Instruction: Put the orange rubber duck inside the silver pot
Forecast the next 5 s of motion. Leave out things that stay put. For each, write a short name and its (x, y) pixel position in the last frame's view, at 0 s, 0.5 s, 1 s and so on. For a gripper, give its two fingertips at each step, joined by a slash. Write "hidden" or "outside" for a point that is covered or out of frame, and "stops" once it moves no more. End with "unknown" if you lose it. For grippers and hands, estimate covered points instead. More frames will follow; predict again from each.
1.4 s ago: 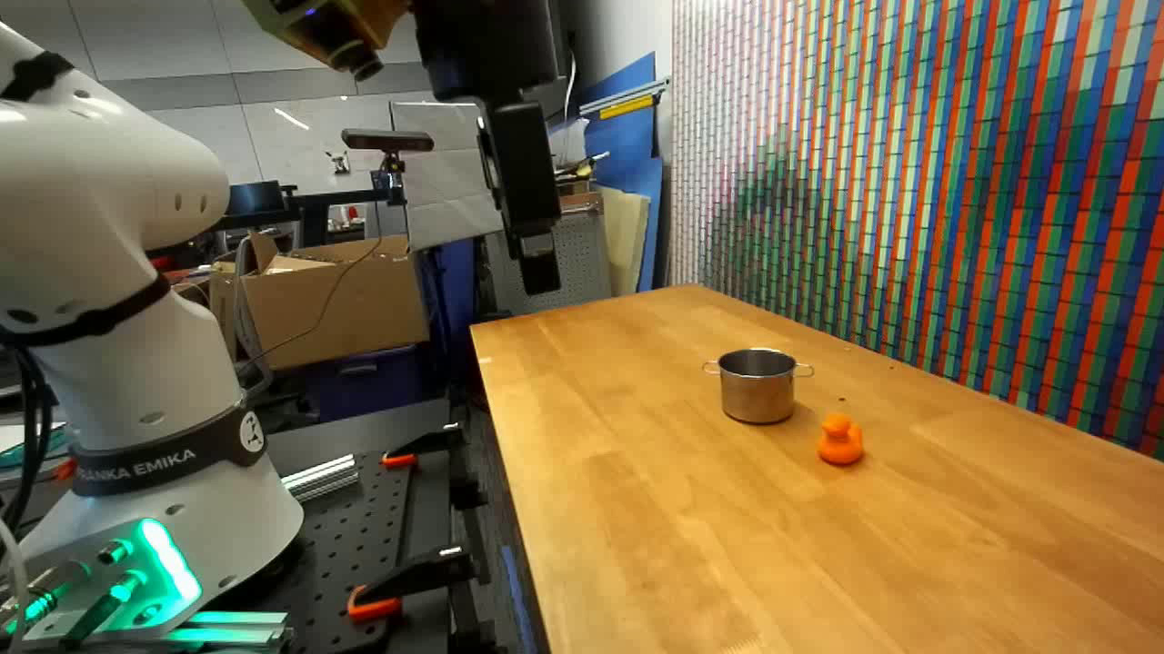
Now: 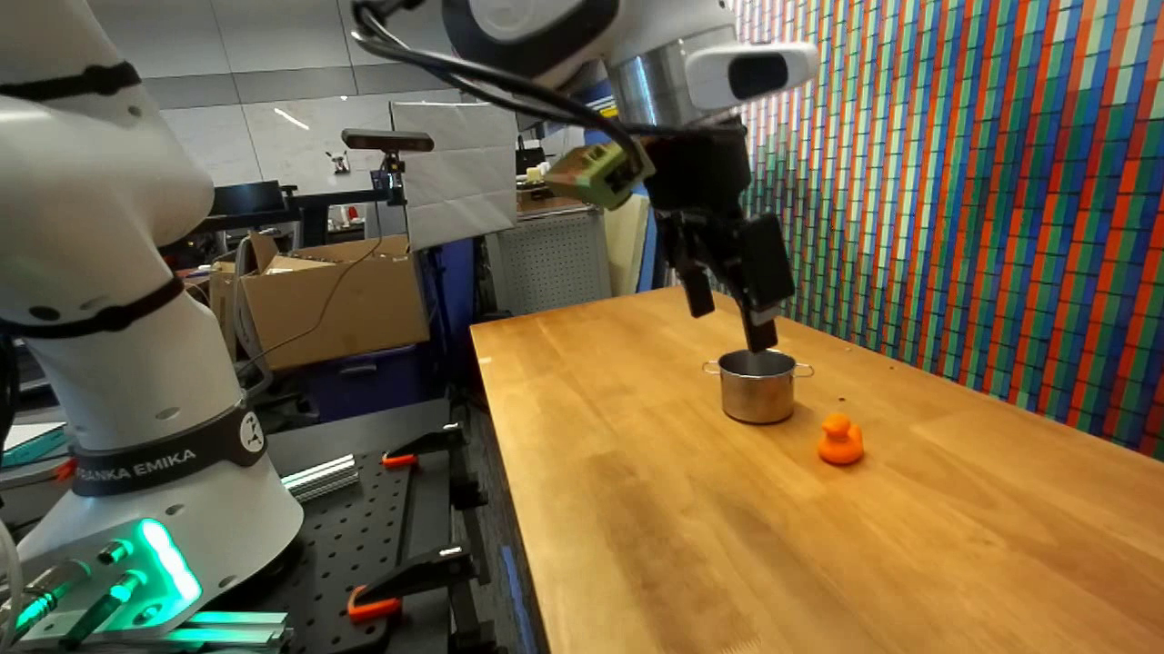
orange rubber duck: (840, 441) (840, 441) (840, 441) (840, 441) (840, 441) (840, 441) (840, 441) (838, 441) (854, 428) (848, 379) (809, 349)
gripper: (760, 346)/(703, 316) (844, 408)/(780, 375) (929, 482)/(858, 440) (972, 475)/(898, 427) (929, 424)/(864, 382) (848, 432)/(794, 388) (845, 442)/(787, 404) (857, 453)/(806, 423) (852, 458)/(824, 441) (879, 398)/(850, 384) (817, 357)/(795, 342)

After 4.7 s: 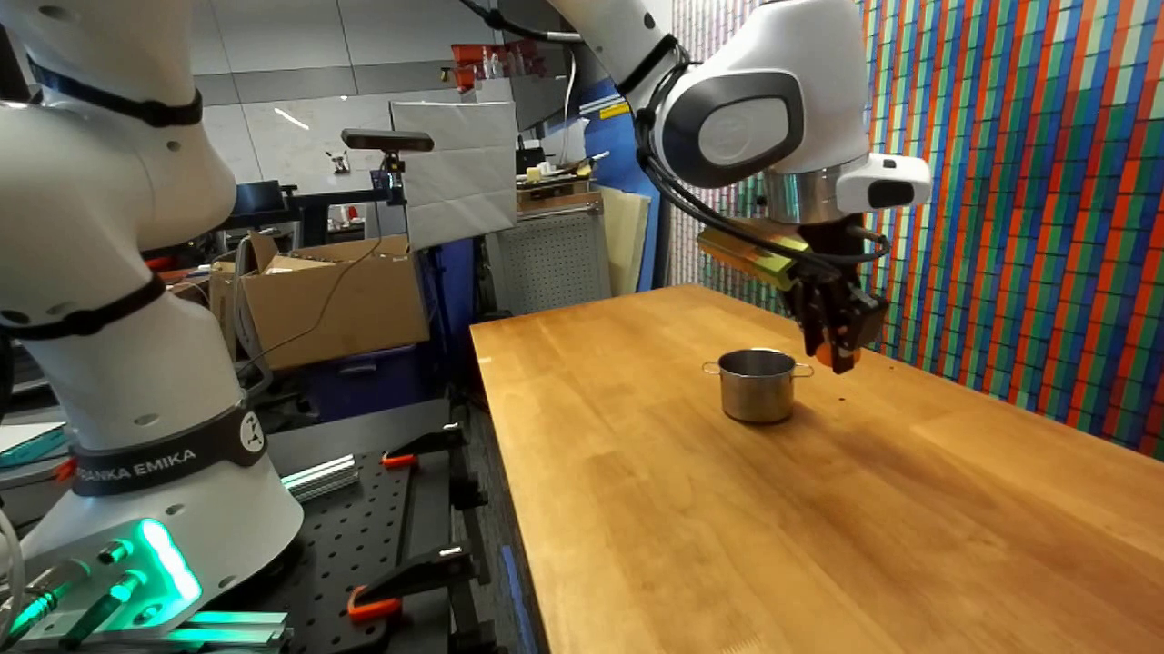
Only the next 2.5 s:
orange rubber duck: (833, 349) (789, 349) (762, 362) hidden hidden hidden
gripper: (843, 371)/(818, 356) (794, 367)/(775, 351) (761, 380)/(745, 363) (787, 375)/(749, 340) (836, 335)/(785, 303) (793, 298)/(738, 265)

